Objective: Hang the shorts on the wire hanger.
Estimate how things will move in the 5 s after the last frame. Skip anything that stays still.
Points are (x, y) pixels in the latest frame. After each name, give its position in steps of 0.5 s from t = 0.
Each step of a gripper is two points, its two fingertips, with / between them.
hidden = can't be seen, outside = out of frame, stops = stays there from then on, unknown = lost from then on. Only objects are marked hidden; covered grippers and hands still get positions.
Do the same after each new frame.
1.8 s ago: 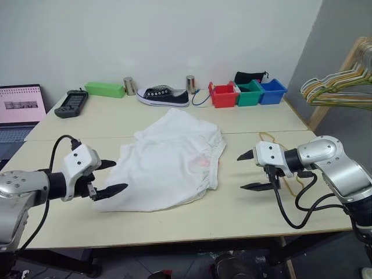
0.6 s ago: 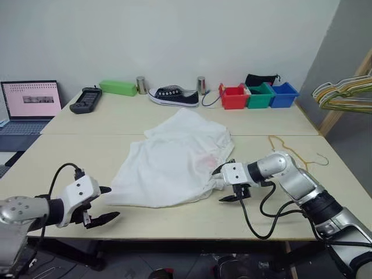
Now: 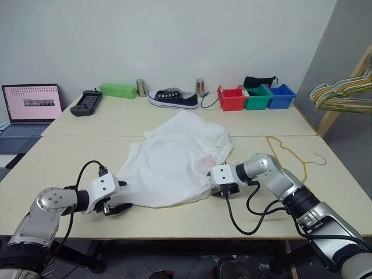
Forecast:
white shorts: (175, 162) (175, 162) (183, 182) (182, 130) (171, 57) (170, 110) (168, 162) (170, 177) (170, 183) (164, 187) (153, 191)
yellow wire hanger: (292, 161) (292, 161) (294, 161) (292, 161) (289, 160) (292, 160) (295, 159) (296, 159) (296, 159) (288, 157) (274, 152)
left gripper: (127, 184)/(133, 205) (125, 193)/(129, 204) (123, 233)/(125, 237) (105, 134)/(108, 137) (95, 19)/(97, 21) (99, 108)/(100, 110) (102, 197)/(103, 199) (108, 209)/(108, 217) (113, 204)/(110, 221) (145, 184)/(144, 207) (188, 157)/(193, 180)
right gripper: (207, 175)/(210, 195) (212, 180)/(214, 189) (235, 202)/(236, 206) (234, 123)/(235, 127) (212, 45)/(213, 48) (214, 117)/(214, 120) (215, 188)/(215, 191) (218, 207)/(219, 217) (219, 207)/(224, 227) (239, 189)/(239, 211) (270, 166)/(258, 181)

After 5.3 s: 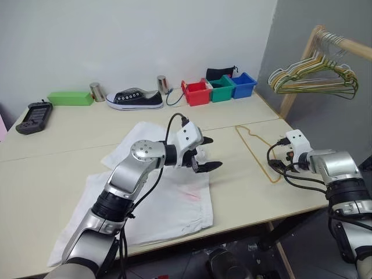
yellow wire hanger: (266, 149) (261, 147) (256, 143) (245, 134) (219, 107) (203, 102) (199, 96) (195, 89) (196, 101) (200, 116) (211, 127)
left gripper: (213, 141)/(223, 163) (209, 142)/(219, 164) (205, 140)/(215, 162) (194, 130)/(204, 152) (165, 101)/(171, 124) (171, 117)/(178, 135) (177, 125)/(183, 139) (180, 128)/(181, 131) (172, 129)/(174, 131) (167, 128)/(169, 131) (176, 123)/(177, 126)
right gripper: (289, 152)/(270, 163) (283, 154)/(269, 162) (277, 155)/(269, 160) (268, 144)/(266, 147) (246, 97)/(245, 100) (228, 85)/(227, 87) (226, 77)/(226, 80) (225, 72)/(224, 74) (231, 81)/(226, 96) (238, 94)/(231, 121) (245, 111)/(242, 137)

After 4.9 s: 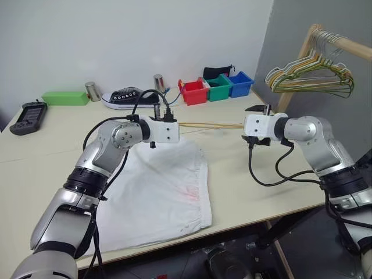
white shorts: (143, 194) (143, 194) (143, 194) (143, 194) (143, 194) (156, 189) (163, 187) (167, 186) stops
yellow wire hanger: (210, 126) (213, 132) (214, 127) (215, 131) (246, 142) (273, 192) (273, 210) (280, 212) (276, 208) (259, 197) (248, 191)
left gripper: (174, 123)/(176, 126) (180, 124)/(181, 127) (181, 122)/(182, 124) (186, 116)/(184, 138) (167, 143)/(177, 169) (163, 188)/(175, 214) (164, 186)/(176, 212) stops
right gripper: (245, 110)/(241, 137) (247, 115)/(245, 138) (246, 124)/(246, 127) (247, 129)/(246, 131) (269, 171)/(267, 174) (293, 240)/(293, 243) (295, 261)/(295, 264) (299, 264)/(300, 267) (292, 260)/(292, 263) (271, 250)/(271, 252) (257, 241)/(257, 244)

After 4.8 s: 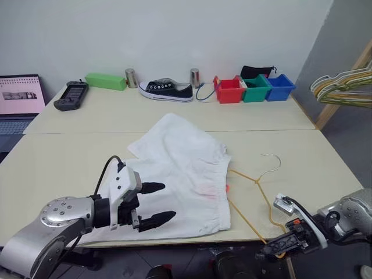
white shorts: (167, 184) (170, 183) (160, 183) (150, 183) (142, 184) (138, 186) (136, 187) (135, 188) (133, 187) (132, 185) (136, 184)
yellow wire hanger: (249, 197) (247, 183) (228, 163) (208, 144) (193, 129) (188, 129) (186, 127) (186, 128) (182, 125) (178, 119) (177, 119)
left gripper: (165, 186)/(176, 213) (166, 185)/(177, 212) (163, 157)/(170, 185) (160, 129)/(163, 158) (156, 108)/(155, 140) (155, 123)/(156, 135) (157, 130)/(159, 133) (156, 135)/(157, 137) (151, 137)/(152, 139) (148, 137)/(149, 139) (146, 137)/(147, 139)
right gripper: (260, 250)/(261, 253) (251, 228)/(252, 231) (240, 201)/(240, 203) (228, 173)/(228, 175) (221, 147)/(221, 149) (222, 146)/(221, 148) (220, 143)/(219, 147) (230, 135)/(225, 152) (216, 153)/(213, 167) (196, 173)/(196, 176) (202, 166)/(202, 169)

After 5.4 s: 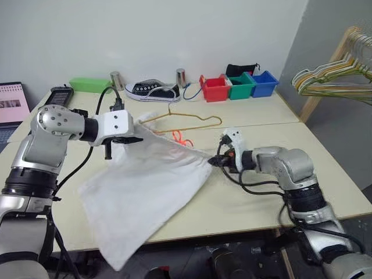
white shorts: (142, 184) (160, 183) (171, 179) (193, 162) (207, 153) (208, 158) (208, 159) (208, 159) (207, 155) (229, 148) (266, 141)
yellow wire hanger: (173, 119) (174, 134) (177, 140) (188, 128) (199, 123) (208, 129) (208, 131) (208, 130) (217, 124) (251, 118) (301, 114)
left gripper: (142, 138)/(144, 140) (140, 150)/(141, 152) (141, 154)/(143, 156) (159, 144)/(161, 146) (172, 139)/(174, 141) (176, 139)/(178, 143) (175, 139)/(176, 143) (176, 136)/(177, 142) (170, 105)/(175, 131) (192, 91)/(203, 121) (236, 86)/(251, 114)
right gripper: (208, 160)/(208, 162) (222, 148)/(222, 150) (224, 140)/(224, 142) (217, 126)/(216, 128) (222, 123)/(221, 126) (241, 134)/(240, 138) (242, 131)/(241, 134) (242, 131)/(242, 134) (249, 140)/(248, 143) (272, 147)/(271, 149) (307, 151)/(305, 153)

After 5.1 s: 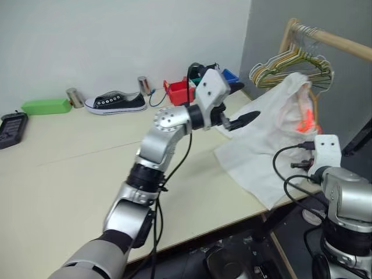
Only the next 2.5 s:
white shorts: (273, 139) (303, 130) (319, 129) (317, 133) (312, 136) (332, 158)
yellow wire hanger: (310, 113) (344, 105) (358, 106) (364, 109) hidden hidden
left gripper: (245, 85)/(260, 112) (259, 78)/(278, 105) (264, 75)/(284, 103) (262, 76)/(281, 103) (223, 82)/(242, 103) (148, 130)/(179, 132)
right gripper: (314, 152)/(312, 153) (338, 141)/(335, 142) (346, 136)/(344, 137) (357, 129)/(328, 129) (356, 99)/(305, 98) (282, 113)/(242, 117)

